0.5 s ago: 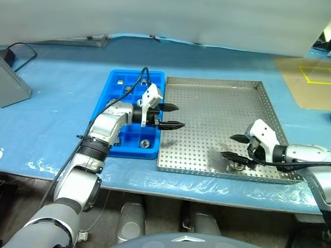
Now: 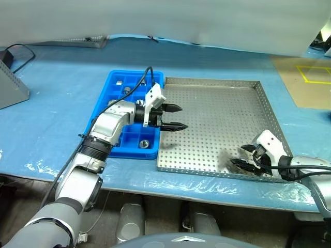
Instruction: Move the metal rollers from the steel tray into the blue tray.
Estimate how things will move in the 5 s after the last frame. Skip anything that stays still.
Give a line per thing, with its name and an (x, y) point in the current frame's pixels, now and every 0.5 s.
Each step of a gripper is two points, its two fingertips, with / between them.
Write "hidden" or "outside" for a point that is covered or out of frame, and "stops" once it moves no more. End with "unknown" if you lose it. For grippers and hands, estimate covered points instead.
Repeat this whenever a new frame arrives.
metal roller: (238, 165) (243, 166) (248, 167) (251, 163) (241, 141) (196, 116) (156, 112) (152, 119) (153, 122) (155, 123) hidden
left gripper: (183, 109)/(188, 127) (181, 110)/(187, 128) (179, 112)/(186, 129) (178, 111)/(185, 128) (169, 105)/(175, 121) (137, 98)/(146, 113) (117, 106)/(129, 119) (123, 105)/(135, 119) (127, 106)/(139, 119) (139, 104)/(150, 118) (163, 103)/(173, 117)
right gripper: (241, 147)/(229, 159) (245, 151)/(236, 162) (249, 154)/(243, 165) (250, 155)/(245, 164) (236, 135)/(232, 143) (189, 111)/(186, 119) (150, 107)/(149, 116) (145, 114)/(144, 123) (147, 116)/(145, 126) (161, 98)/(156, 111) (200, 105)/(189, 113)

